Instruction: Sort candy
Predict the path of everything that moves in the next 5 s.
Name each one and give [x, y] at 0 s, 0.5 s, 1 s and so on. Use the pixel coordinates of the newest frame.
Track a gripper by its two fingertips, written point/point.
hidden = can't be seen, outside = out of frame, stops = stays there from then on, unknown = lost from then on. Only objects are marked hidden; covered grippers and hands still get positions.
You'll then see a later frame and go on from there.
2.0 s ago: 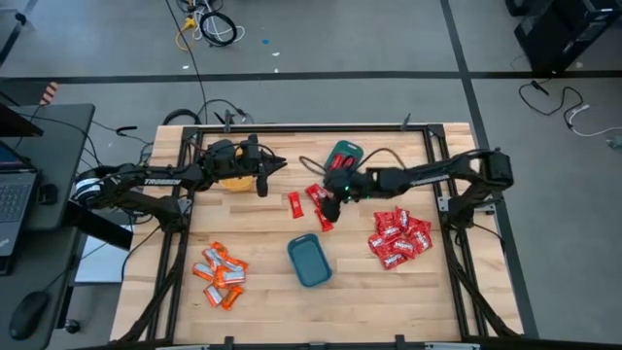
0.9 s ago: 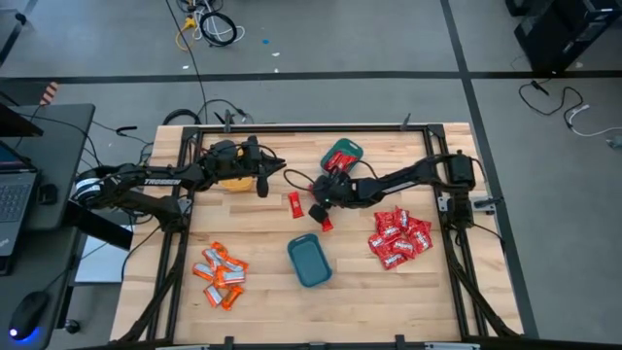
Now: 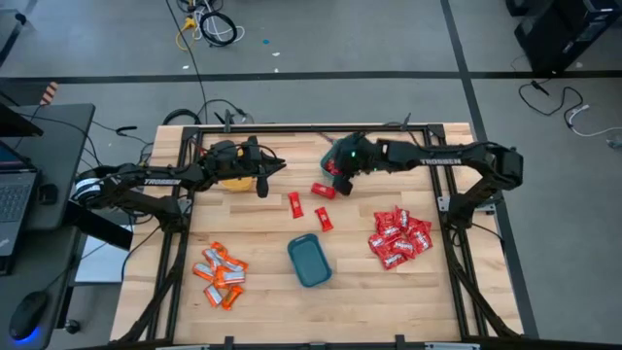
robot's right gripper: [332, 170]/[333, 169] [322, 202]/[326, 191] [323, 199]/[326, 188] [323, 192]/[323, 192] [321, 194]/[326, 184] [321, 194]/[326, 185] [321, 191]/[323, 186] [342, 170]/[344, 164] [350, 173]/[350, 167] [342, 174]/[344, 159] [326, 209]/[335, 195]

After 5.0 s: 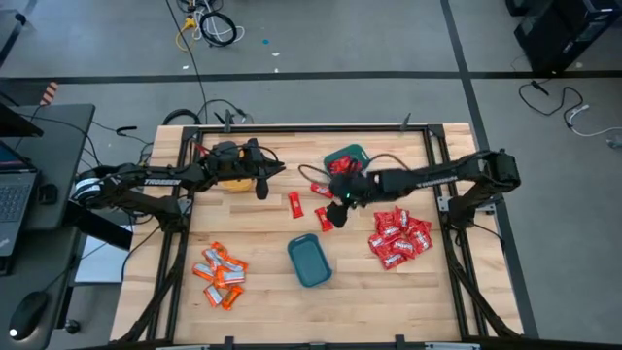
red candy bar: [324, 219] [324, 219] hidden hidden [339, 200] [339, 200] [339, 200] [338, 200] [338, 193] [341, 170] hidden
robot's right gripper: [326, 209]/[335, 195] [319, 218]/[330, 206] [322, 213]/[330, 203] [327, 198]/[328, 196] [340, 172]/[340, 171] [339, 209]/[338, 198] [338, 209]/[337, 195] [338, 207]/[337, 202] [339, 199]/[338, 192] [343, 170]/[343, 163] [340, 172]/[342, 158]

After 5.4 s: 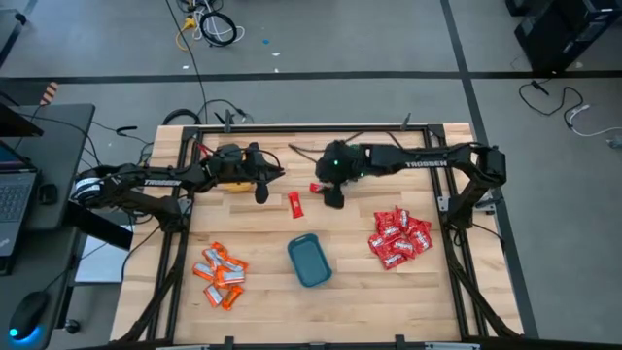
teal container with candy: [346, 162] [346, 162] [346, 162] [346, 163] [346, 163] [346, 163] [346, 163] [347, 163] [345, 163] [337, 163] [329, 163]
red candy bar: hidden hidden hidden [340, 166] [340, 166] [340, 166] [340, 166] [340, 166] [339, 166] [332, 167] [326, 168]
red candy bar: hidden hidden hidden [345, 169] [344, 170] [344, 170] [344, 170] [346, 170] [344, 170] [338, 171] [331, 171]
robot's left gripper: [284, 170]/[284, 173] [286, 197]/[286, 197] [290, 202]/[290, 202] [295, 201]/[292, 206] [297, 202]/[291, 211] [299, 202]/[293, 209] [299, 205]/[298, 205] [307, 200]/[307, 200] [322, 180]/[322, 180] [326, 173]/[326, 173] [323, 163]/[323, 163]
robot's right gripper: [317, 192]/[318, 176] [335, 199]/[335, 186] [346, 196]/[346, 195] [358, 196]/[358, 194] [358, 196]/[358, 194] [357, 197]/[357, 195] [357, 196]/[357, 194] [363, 181]/[363, 179] [374, 159]/[374, 159] [354, 174]/[354, 174] [351, 173]/[351, 173]

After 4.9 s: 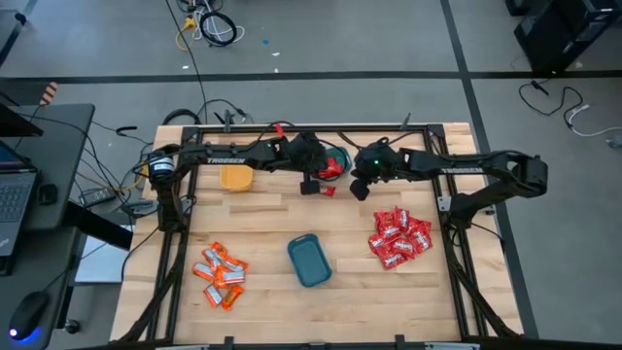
red candy bar: [323, 190] [323, 190] [323, 190] [323, 190] [323, 190] [324, 186] [328, 176] [332, 167] [335, 166] [339, 167] [342, 167]
robot's left gripper: [323, 164]/[323, 164] [322, 164]/[322, 167] [318, 155]/[319, 163] [305, 162]/[306, 163] [290, 172]/[290, 173] [290, 173]/[290, 174] stops
robot's right gripper: [351, 174]/[351, 174] [351, 172]/[352, 170] [348, 178]/[350, 173] [334, 202]/[337, 190] [329, 201]/[335, 186] [326, 197]/[329, 189] [328, 196]/[328, 195] [334, 162]/[334, 162] [342, 162]/[343, 159] [359, 164]/[365, 155] [354, 173]/[360, 163]

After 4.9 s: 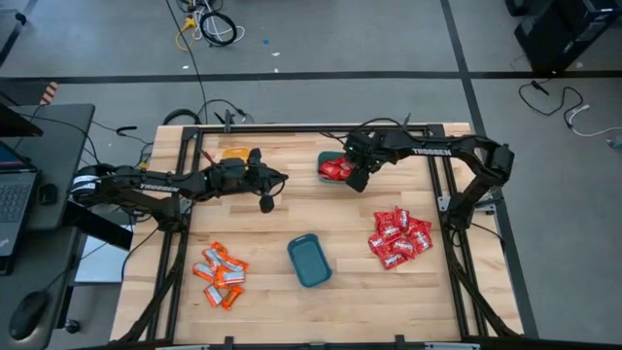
yellow container: [236, 169] [236, 169] [236, 169] [236, 169] [239, 170] [251, 174] [256, 177] stops
red candy bar: [331, 170] [336, 170] [343, 169] stops
robot's left gripper: [287, 176]/[288, 177] [285, 180]/[285, 181] [283, 182]/[283, 182] [250, 156]/[251, 156] [249, 161]/[249, 161] [266, 180]/[266, 180] [261, 193]/[261, 193] [245, 229]/[245, 229] [234, 247]/[234, 249] [234, 251]/[234, 263] [230, 254]/[230, 267]
robot's right gripper: [356, 176]/[362, 166] [350, 169]/[352, 164] [367, 158]/[368, 157] [367, 145]/[367, 145] [364, 146]/[364, 146] [362, 149]/[362, 149] [360, 152]/[360, 151] [340, 169]/[341, 169] [333, 182]/[334, 178] stops

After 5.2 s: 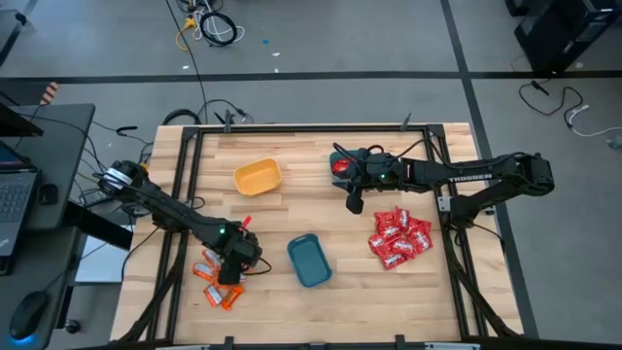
robot's left gripper: [238, 253]/[237, 265] [242, 243]/[242, 245] [256, 191]/[257, 191] [248, 172]/[249, 173] [251, 181]/[252, 183] [253, 177]/[255, 185] [242, 200]/[242, 201] [221, 233]/[221, 233] [212, 239]/[213, 240] [212, 241]/[218, 248] [214, 245]/[220, 252]
robot's right gripper: [333, 183]/[334, 176] [333, 183]/[334, 176] [333, 183]/[334, 176] [333, 183]/[334, 176] [333, 183]/[334, 176] [333, 183]/[334, 176] [334, 182]/[335, 174] [323, 187]/[325, 179] stops

